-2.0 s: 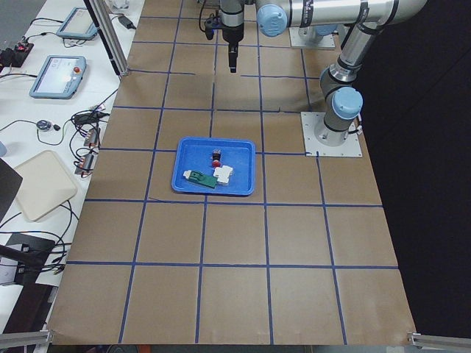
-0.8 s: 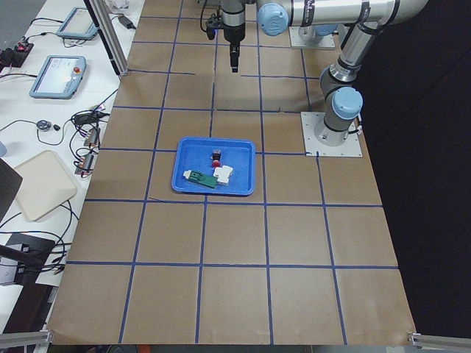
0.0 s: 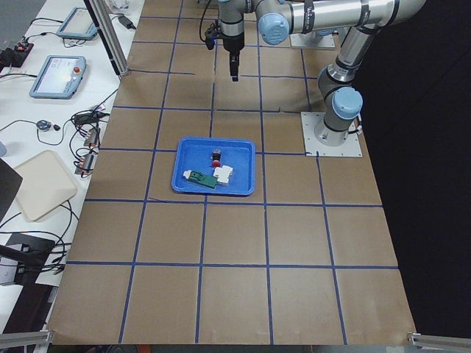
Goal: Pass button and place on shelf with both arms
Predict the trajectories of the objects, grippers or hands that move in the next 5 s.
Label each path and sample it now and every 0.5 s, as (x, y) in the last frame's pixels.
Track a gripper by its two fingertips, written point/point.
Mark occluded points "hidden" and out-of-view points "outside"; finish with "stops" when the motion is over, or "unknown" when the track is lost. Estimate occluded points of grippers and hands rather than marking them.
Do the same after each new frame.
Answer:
robot's left gripper: (236, 82)/(237, 67) (233, 100)/(240, 85) (226, 130)/(239, 115) (214, 150)/(231, 137) (203, 160)/(222, 152) (202, 166)/(222, 160) (202, 166)/(222, 162) (201, 164)/(221, 160) (203, 164)/(221, 161) (208, 164)/(216, 163) (206, 158)/(215, 157)

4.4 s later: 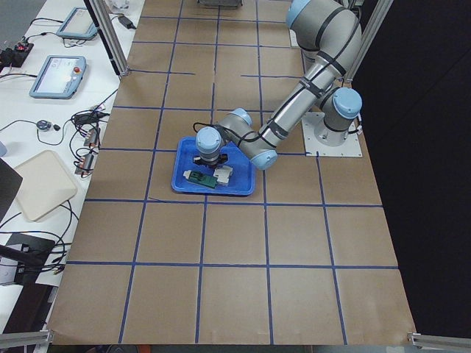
robot's left gripper: (207, 164)/(217, 163) (207, 162)/(215, 161) (203, 137)/(211, 136) (200, 92)/(207, 89) (204, 65)/(212, 61) (209, 47)/(217, 43) (216, 41)/(223, 37) (218, 37)/(225, 32) (219, 33)/(226, 28) stops
robot's right gripper: outside outside outside outside outside (233, 8)/(216, 8) (228, 19)/(208, 18) (226, 20)/(207, 19) (230, 23)/(211, 23) (231, 24)/(213, 24) (229, 25)/(217, 25)

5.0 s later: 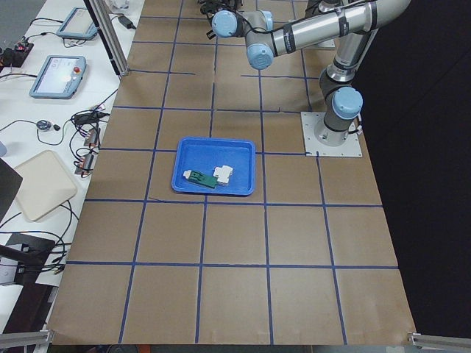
robot's left gripper: (218, 31)/(225, 26) (218, 30)/(226, 24) (215, 33)/(230, 19) (215, 35)/(230, 20) (216, 36)/(231, 22) (216, 40)/(231, 26) (218, 66)/(230, 52) (228, 75)/(230, 59) (234, 82)/(231, 67) (234, 73)/(233, 58) (234, 70)/(236, 56)
robot's right gripper: (229, 25)/(218, 25) (228, 25)/(219, 25) (229, 24)/(222, 24) (228, 24)/(223, 24) (224, 21)/(224, 21) (222, 13)/(222, 13) outside outside outside outside outside

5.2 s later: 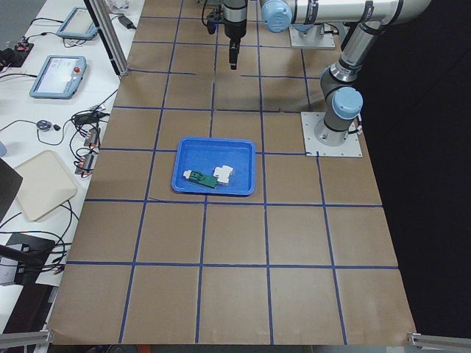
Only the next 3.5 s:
robot's right gripper: outside outside outside (223, 2)/outside outside outside stops

